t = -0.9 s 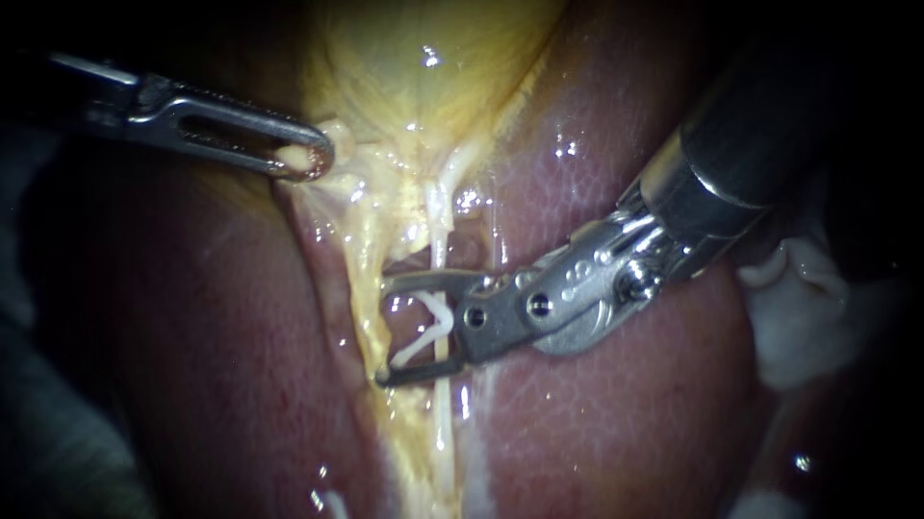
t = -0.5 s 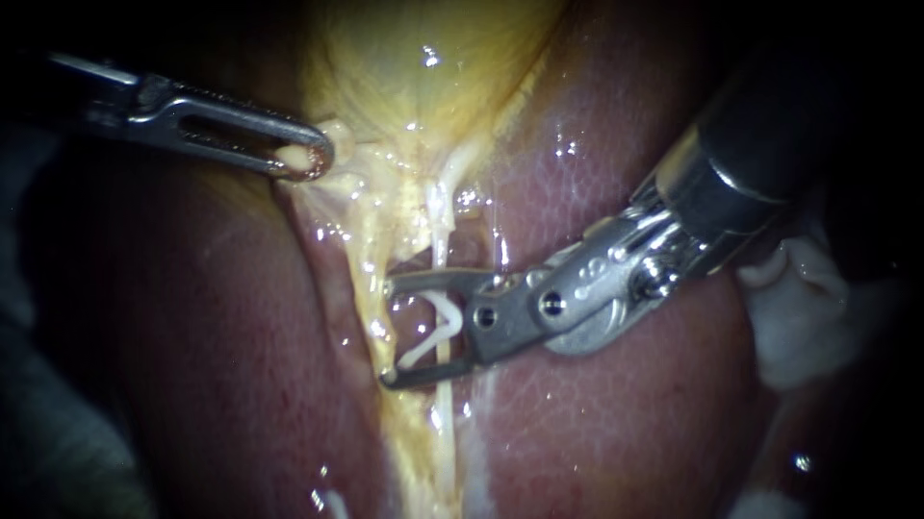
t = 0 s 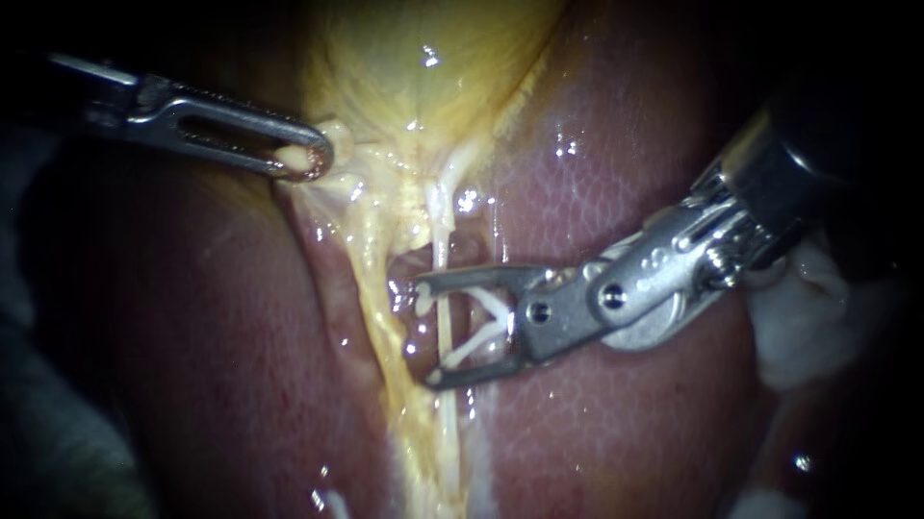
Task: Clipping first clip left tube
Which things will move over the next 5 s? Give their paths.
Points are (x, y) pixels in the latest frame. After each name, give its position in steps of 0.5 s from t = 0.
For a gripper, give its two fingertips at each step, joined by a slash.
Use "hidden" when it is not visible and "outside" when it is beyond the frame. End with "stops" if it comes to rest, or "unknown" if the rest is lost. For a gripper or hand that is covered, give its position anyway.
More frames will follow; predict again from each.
white surgical clip: (468, 321) (474, 319) (471, 331) (465, 343) (456, 349) (457, 348) (445, 344) (414, 351) (375, 373) (368, 392) (367, 397)
right gripper: (416, 283)/(427, 381) (420, 282)/(427, 381) (417, 300)/(418, 386) (413, 320)/(408, 388) (408, 330)/(400, 390) (411, 328)/(408, 385) (405, 323)/(395, 381) (374, 333)/(365, 389) (331, 350)/(325, 410) (322, 368)/(315, 434) (319, 374)/(312, 439)

